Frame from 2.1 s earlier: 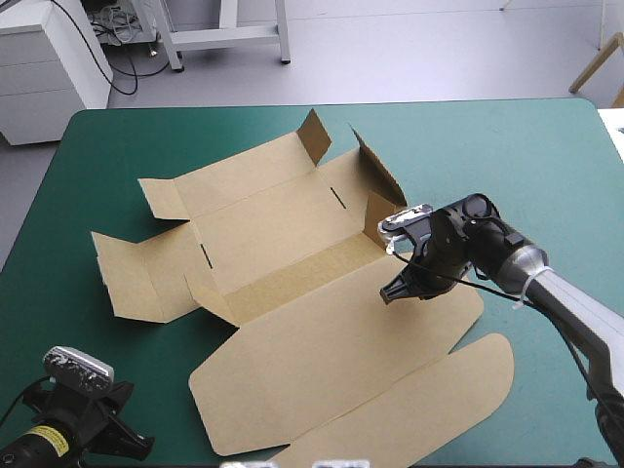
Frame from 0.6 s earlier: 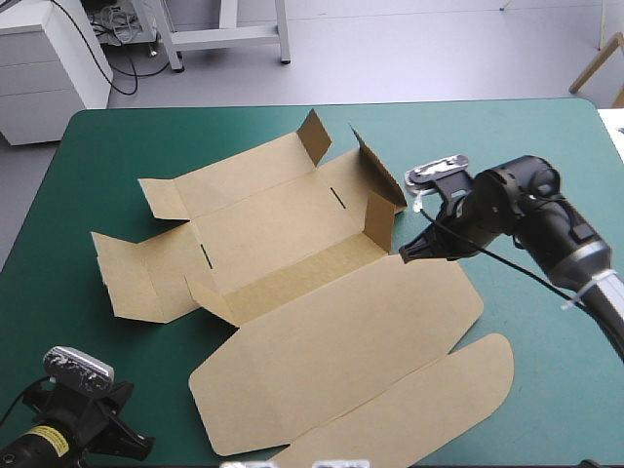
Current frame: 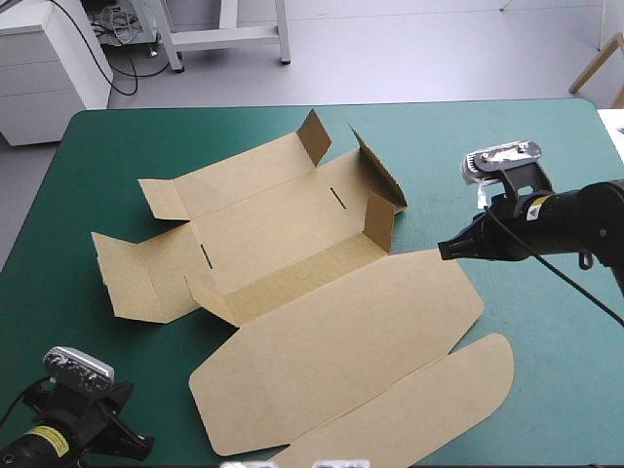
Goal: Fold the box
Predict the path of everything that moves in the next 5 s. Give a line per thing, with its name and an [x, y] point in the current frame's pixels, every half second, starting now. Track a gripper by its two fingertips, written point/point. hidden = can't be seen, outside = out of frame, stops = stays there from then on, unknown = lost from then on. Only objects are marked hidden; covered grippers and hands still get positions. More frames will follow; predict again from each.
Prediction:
brown cardboard box: [308, 302] [308, 302] [308, 302] [308, 302] [308, 302] [308, 302] [308, 302] [311, 304] [316, 307] [304, 323] [297, 328]
left gripper: [115, 396]/[125, 400] [115, 396]/[125, 400] [115, 396]/[125, 400] [115, 396]/[125, 400] [115, 396]/[125, 400] [115, 398]/[125, 402] [115, 400]/[125, 404] [115, 401]/[124, 405] [113, 401]/[123, 405] [117, 383]/[126, 387] [114, 386]/[124, 390]
right gripper: [466, 248]/[468, 254] [464, 257]/[467, 264] [455, 241]/[470, 273] [441, 222]/[458, 257] [425, 207]/[439, 239] [404, 213]/[414, 236] [382, 219]/[389, 233] [370, 220]/[373, 228] [370, 215]/[368, 221] [335, 219]/[332, 225] [317, 221]/[315, 227]

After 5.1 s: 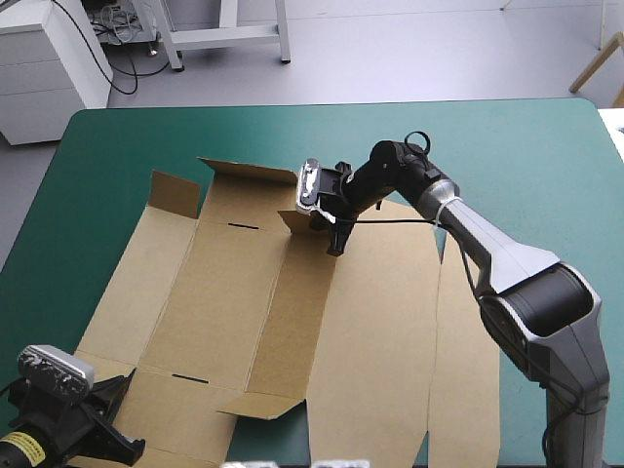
left gripper: [114, 387]/[124, 391] [111, 390]/[121, 394] [109, 389]/[119, 393] [109, 389]/[119, 393] [109, 389]/[119, 393] [108, 389]/[118, 393] [110, 388]/[119, 392] [119, 379]/[128, 385] [123, 344]/[131, 350] [89, 322]/[96, 329] [55, 301]/[60, 308]
right gripper: [315, 221]/[313, 227] [298, 221]/[297, 227] [295, 220]/[295, 231] [325, 187]/[323, 212] [415, 151]/[414, 178] [513, 201]/[522, 227] [547, 327]/[552, 356] [536, 367]/[543, 406] [531, 364]/[539, 403] [531, 361]/[540, 401] [531, 357]/[541, 399]

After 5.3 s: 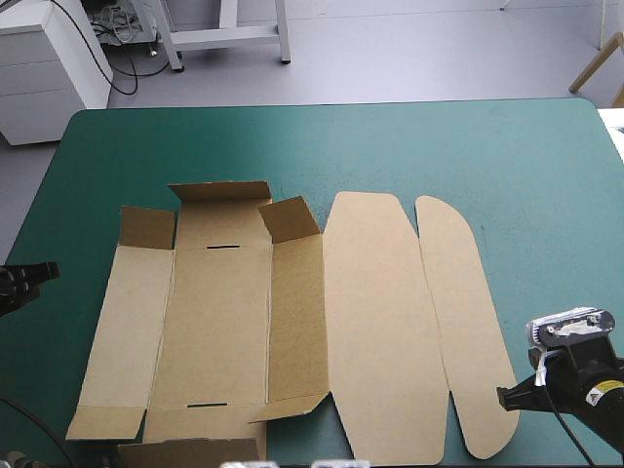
brown cardboard box: [294, 329] [294, 329] [294, 329] [294, 329] [294, 329] [298, 326] [309, 323] [314, 321] [316, 320] [320, 319] [326, 318]
left gripper: [33, 288]/[37, 294] [52, 288]/[52, 306] [71, 304]/[72, 325] [96, 333]/[98, 351] [124, 349]/[122, 359] [136, 346]/[134, 354] [152, 344]/[150, 352] [154, 347]/[152, 355] [156, 350]/[154, 358] [167, 347]/[165, 354] [170, 351]/[168, 359]
right gripper: [531, 355]/[541, 398] [531, 355]/[541, 398] [531, 355]/[541, 398] [531, 356]/[541, 398] [527, 361]/[538, 403] [527, 363]/[537, 404] [526, 363]/[536, 404] [523, 363]/[535, 404] stops

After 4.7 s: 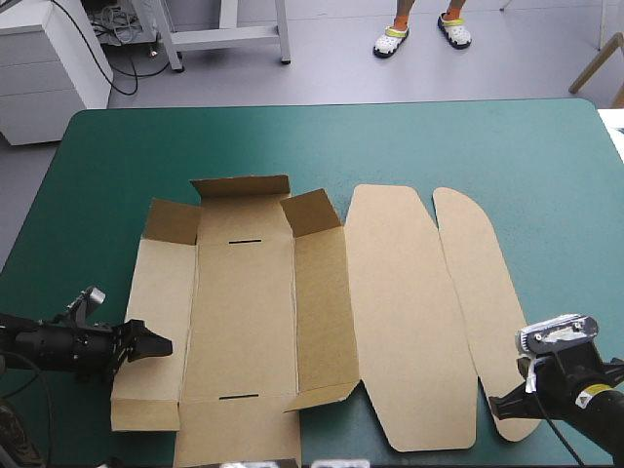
brown cardboard box: [323, 319] [329, 317] [322, 321] [333, 314] [345, 308] [362, 309] [378, 316] [386, 325] stops
left gripper: [173, 345]/[171, 353] [168, 355]/[166, 363] [163, 346]/[161, 354] [188, 276]/[189, 282] [215, 208]/[219, 213] [263, 186]/[265, 192] [306, 195]/[306, 201] [321, 200]/[321, 206] [327, 197]/[326, 203] [330, 192]/[331, 198] [332, 194]/[333, 201]

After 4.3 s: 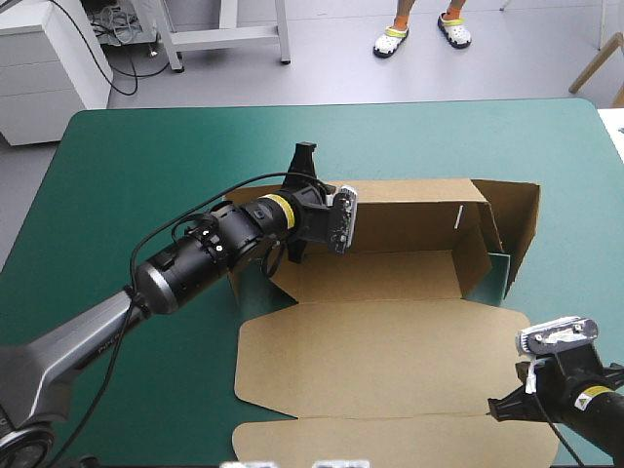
right gripper: [518, 367]/[529, 408] [518, 364]/[530, 406] [518, 361]/[530, 405] [512, 361]/[522, 404] [507, 339]/[513, 379] [518, 280]/[522, 318] [518, 212]/[519, 248] [499, 131]/[501, 164] [497, 155]/[499, 185] [509, 170]/[506, 195] [507, 202]/[506, 228]

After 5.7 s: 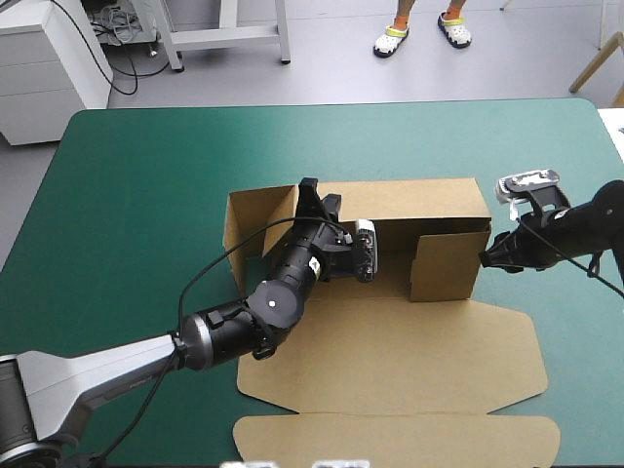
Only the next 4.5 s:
brown cardboard box: [384, 324] [386, 321] [388, 319] [392, 315] [392, 315] [386, 320] [389, 323] [391, 322] [394, 317] [398, 312]
left gripper: [332, 197]/[334, 204] [332, 197]/[334, 204] [333, 197]/[335, 204] [334, 198]/[336, 205] [334, 198]/[336, 204] [327, 195]/[329, 202] [334, 192]/[334, 204] [353, 198]/[352, 222] [356, 202]/[357, 234] [246, 164]/[262, 190]
right gripper: [498, 238]/[509, 270] [479, 252]/[491, 278] [467, 247]/[479, 274] [462, 235]/[471, 266] [449, 234]/[460, 261] [457, 225]/[462, 243] [463, 229]/[467, 241] [468, 230]/[471, 237] [474, 223]/[477, 229] [478, 213]/[481, 220]

